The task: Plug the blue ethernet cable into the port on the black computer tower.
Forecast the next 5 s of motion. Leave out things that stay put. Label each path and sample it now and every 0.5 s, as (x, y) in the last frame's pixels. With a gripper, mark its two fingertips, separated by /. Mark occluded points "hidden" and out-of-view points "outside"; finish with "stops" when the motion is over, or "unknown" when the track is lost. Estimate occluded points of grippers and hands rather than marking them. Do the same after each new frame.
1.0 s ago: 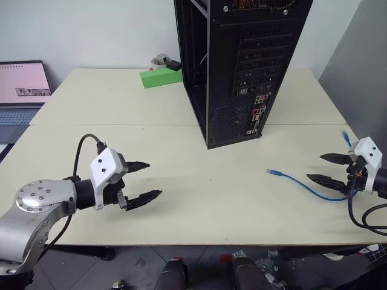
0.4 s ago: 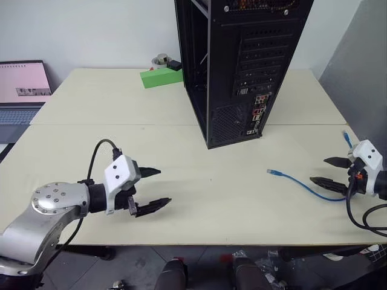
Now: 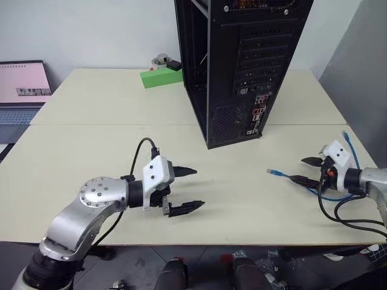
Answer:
blue ethernet cable: (323, 174) (323, 174) (311, 176) (291, 180) (279, 182) (275, 180) (271, 177) (268, 177) (268, 177) (268, 178) (281, 178)
left gripper: (197, 172)/(205, 202) (198, 176)/(203, 206) (201, 176)/(206, 204) (209, 177)/(213, 201) (214, 181)/(216, 196) (215, 184)/(214, 188) (211, 171)/(211, 176) (210, 169)/(208, 175) (210, 167)/(209, 175) (212, 170)/(210, 177) (197, 152)/(204, 176)
right gripper: (301, 160)/(288, 177) (299, 173)/(291, 184) (282, 180)/(278, 187) (256, 184)/(254, 189) (239, 187)/(238, 191) (239, 182)/(238, 189) (245, 167)/(241, 184) (216, 168)/(209, 188) (212, 170)/(206, 180) (212, 170)/(208, 176) (231, 162)/(229, 166)

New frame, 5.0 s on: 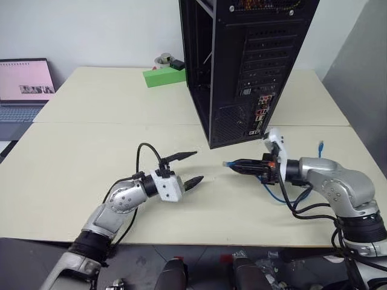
blue ethernet cable: (281, 178) (288, 173) (292, 161) (295, 155) (295, 154) (295, 154) (294, 154) (292, 153) (289, 152) (285, 151) (284, 150)
left gripper: (197, 152)/(204, 176) (209, 143)/(227, 167) (213, 141)/(238, 158) (217, 136)/(246, 151) (216, 134)/(246, 148) (215, 134)/(245, 147) (214, 134)/(245, 147) (214, 135)/(244, 148) stops
right gripper: (231, 162)/(229, 166) (244, 152)/(241, 156) (255, 129)/(252, 133) (263, 115)/(260, 118) (264, 113)/(261, 116) (263, 114)/(260, 117) (262, 114)/(258, 117) (259, 114)/(256, 117) (256, 112)/(253, 115) (252, 110)/(249, 113) (253, 108)/(246, 112)

